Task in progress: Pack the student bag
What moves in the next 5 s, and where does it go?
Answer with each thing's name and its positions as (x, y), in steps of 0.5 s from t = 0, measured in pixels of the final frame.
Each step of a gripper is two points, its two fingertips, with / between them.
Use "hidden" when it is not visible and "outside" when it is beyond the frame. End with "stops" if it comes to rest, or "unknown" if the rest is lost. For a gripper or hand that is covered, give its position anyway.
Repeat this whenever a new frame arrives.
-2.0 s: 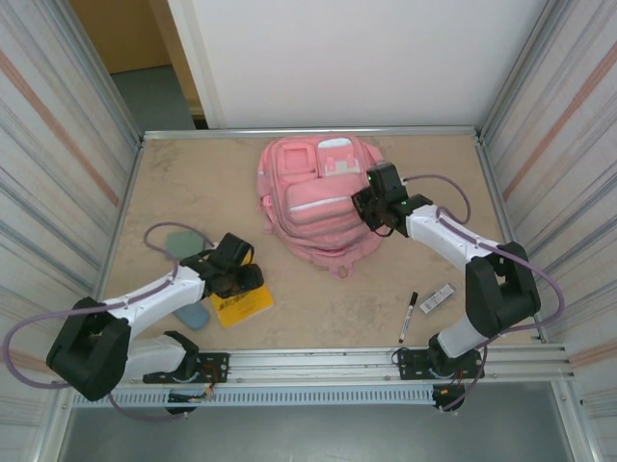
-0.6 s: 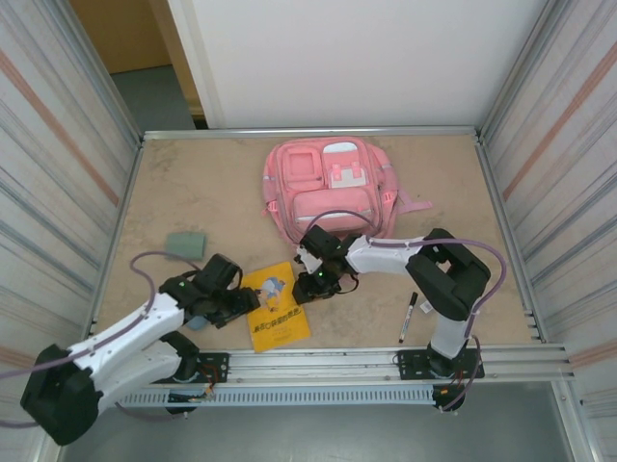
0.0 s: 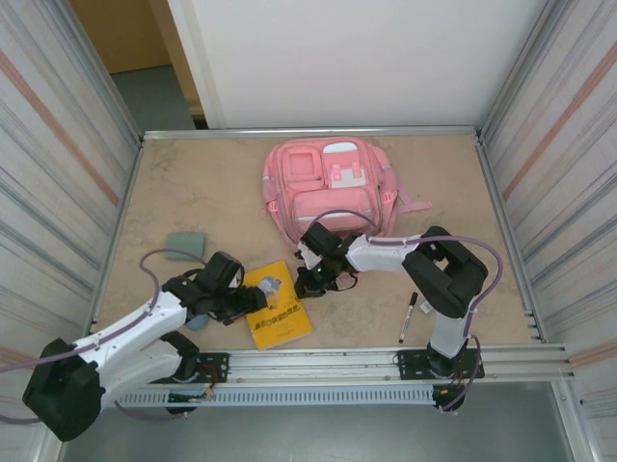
pink backpack: (330, 200) (330, 200) (330, 200) (330, 200) (330, 200) (330, 199) (331, 195) (332, 192) (321, 204) (314, 215) (318, 219)
yellow book: (276, 305) (261, 290) (268, 264) (276, 248) (327, 219) (398, 181) (401, 190) (404, 199) (373, 226) (345, 247) (324, 244)
robot's left gripper: (246, 312)/(264, 304) (256, 293)/(259, 291) (261, 251)/(264, 249) (277, 260)/(280, 257) (272, 221)/(290, 214) (327, 220)/(338, 241) (329, 218)/(335, 241) (342, 217)/(342, 217) (313, 175)/(314, 175) (303, 182)/(303, 182) (312, 185)/(312, 186)
robot's right gripper: (297, 298)/(297, 298) (287, 297)/(297, 297) (295, 312)/(300, 287) (289, 281)/(293, 269) (346, 232)/(350, 229) (417, 208)/(421, 207) (420, 218)/(424, 216) (411, 224)/(416, 223) (402, 243)/(405, 241) (357, 273)/(358, 269) (351, 277)/(351, 272)

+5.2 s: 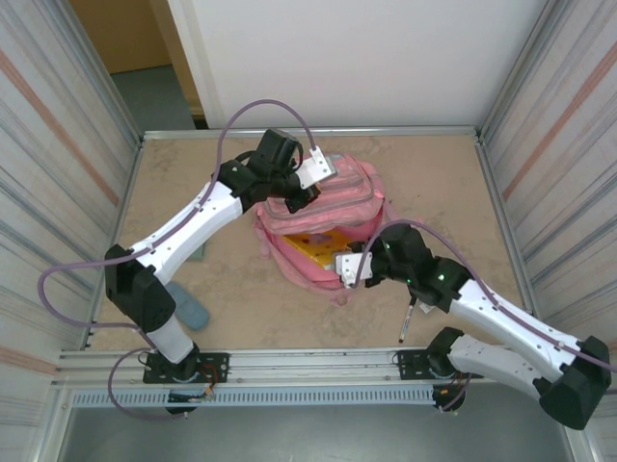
pink backpack: (319, 220) (317, 223) (313, 226) (309, 227) (310, 227) (311, 226) (310, 226) (310, 226) (312, 223) (309, 220) (306, 217)
robot's left gripper: (316, 187)/(316, 187) (316, 186)/(316, 187) (316, 187)/(316, 187) (316, 189)/(316, 189) (314, 189)/(314, 189) (317, 192)/(317, 193) (275, 209)/(293, 218) (240, 244)/(260, 239) (259, 242)/(260, 242) (270, 260)/(270, 260) (246, 272)/(270, 260)
robot's right gripper: (344, 254)/(344, 250) (340, 219)/(340, 215) (326, 214)/(325, 211) (314, 218)/(312, 211) (323, 234)/(319, 220) (330, 274)/(329, 255) (322, 278)/(337, 242) (333, 255)/(364, 257) (341, 246)/(366, 254) (352, 204)/(375, 214) (348, 208)/(373, 213)

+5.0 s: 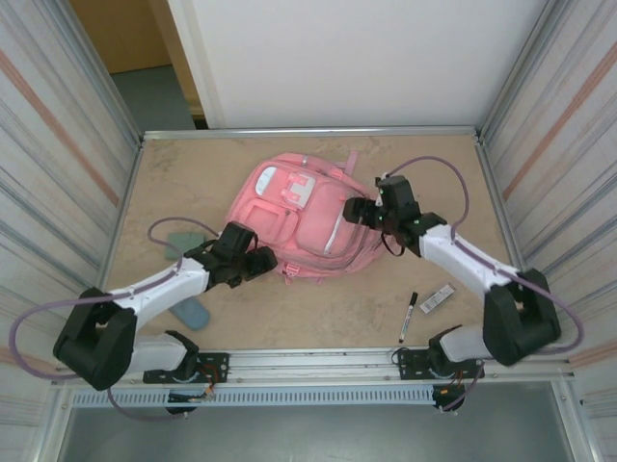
pink backpack: (306, 217) (304, 217) (290, 214) (295, 214) (299, 214) (298, 213) (293, 209) (312, 207) (319, 208) (313, 212) (306, 213)
robot's left gripper: (246, 272)/(270, 260) (258, 257)/(258, 257) (266, 260)/(267, 260) (274, 261)/(275, 260) (279, 258)/(279, 258) (278, 256)/(279, 256) (258, 248)/(258, 248) (253, 230)/(253, 230) (238, 225)/(253, 217) (263, 259)/(278, 249) (268, 245)/(269, 245)
robot's right gripper: (349, 208)/(374, 213) (324, 259)/(345, 259) (336, 222)/(356, 224) (321, 272)/(338, 261) (294, 289)/(310, 279) (302, 265)/(302, 265) (333, 258)/(333, 258) (344, 263)/(344, 263) (300, 266)/(300, 266) (285, 278)/(286, 278) (292, 282)/(292, 282)

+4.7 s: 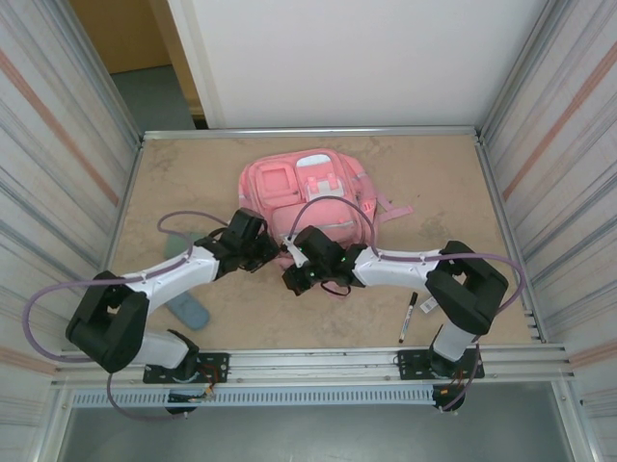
pink backpack: (310, 214) (304, 213) (301, 207) (299, 206) (296, 209) (293, 212) (289, 214) stops
robot's left gripper: (272, 250)/(274, 248) (258, 236)/(259, 236) (249, 220)/(250, 219) (234, 241)/(249, 232) (248, 260)/(257, 252) (235, 247)/(236, 246) (232, 252)/(233, 252) (243, 251)/(258, 248) (286, 230)/(307, 241) (283, 239)/(295, 249) (288, 232)/(288, 233)
robot's right gripper: (284, 281)/(284, 281) (311, 277)/(311, 277) (318, 270)/(318, 270) (283, 271)/(283, 271) (272, 277)/(272, 277) (319, 263)/(320, 263) (352, 243)/(360, 243) (361, 227)/(374, 227) (381, 215)/(396, 217) (381, 226)/(396, 229) (350, 239)/(365, 235)

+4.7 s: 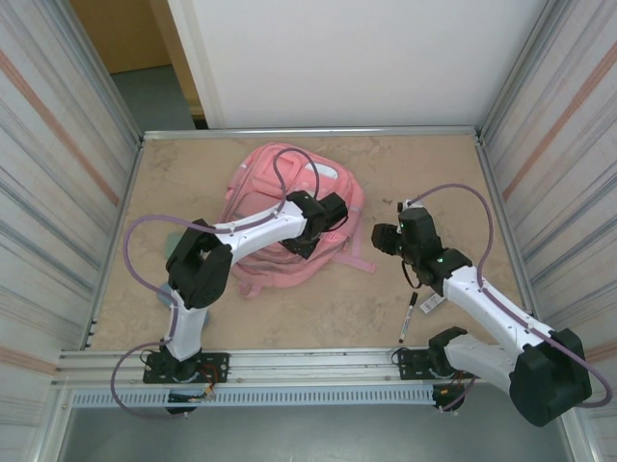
robot's left gripper: (288, 241)/(288, 241) (283, 226)/(284, 226) (280, 223)/(281, 224) (277, 226)/(278, 227) (283, 229)/(284, 230) (281, 230)/(282, 230) (288, 226)/(289, 226) (293, 228)/(294, 228) (291, 226)/(292, 226) (288, 228)/(289, 227) (295, 220)/(296, 220)
robot's right gripper: (378, 229)/(393, 232) (335, 218)/(350, 214) (325, 228)/(335, 219) (325, 231)/(326, 230) (308, 249)/(310, 247) (298, 271)/(303, 266) (329, 240)/(343, 233) (314, 239)/(321, 232) (307, 249)/(308, 247) (282, 270)/(289, 264) (317, 236)/(335, 238)

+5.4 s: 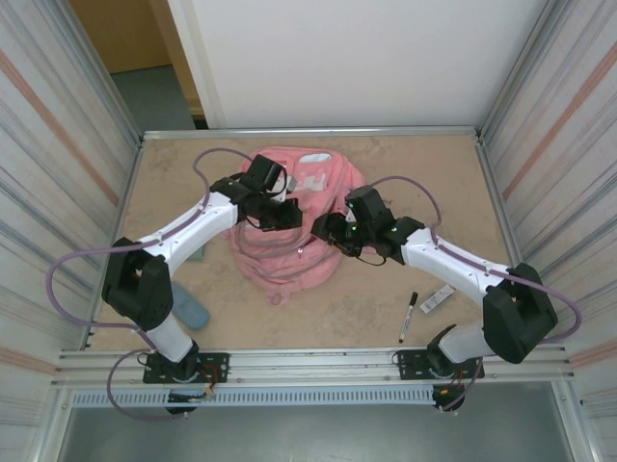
pink backpack: (294, 218) (294, 218) (291, 216) (289, 215) (286, 214) (293, 214) (303, 214) (312, 214) (315, 212) (319, 211) (325, 211)
robot's left gripper: (299, 223)/(300, 223) (301, 222)/(302, 222) (287, 235)/(299, 231) (283, 252)/(297, 248) (288, 248)/(296, 245) (281, 245)/(281, 244) (272, 252)/(272, 252) (310, 251)/(310, 251) (306, 251)/(306, 252) (284, 241)/(284, 241) (312, 246)/(313, 246)
robot's right gripper: (313, 231)/(328, 241) (308, 224)/(316, 231) (304, 220)/(305, 221) (299, 218)/(299, 219) (297, 220)/(297, 221) (301, 218)/(302, 219) (339, 209)/(344, 215) (323, 229)/(335, 243) (329, 233)/(330, 235) (346, 225)/(357, 239) (326, 242)/(338, 256)

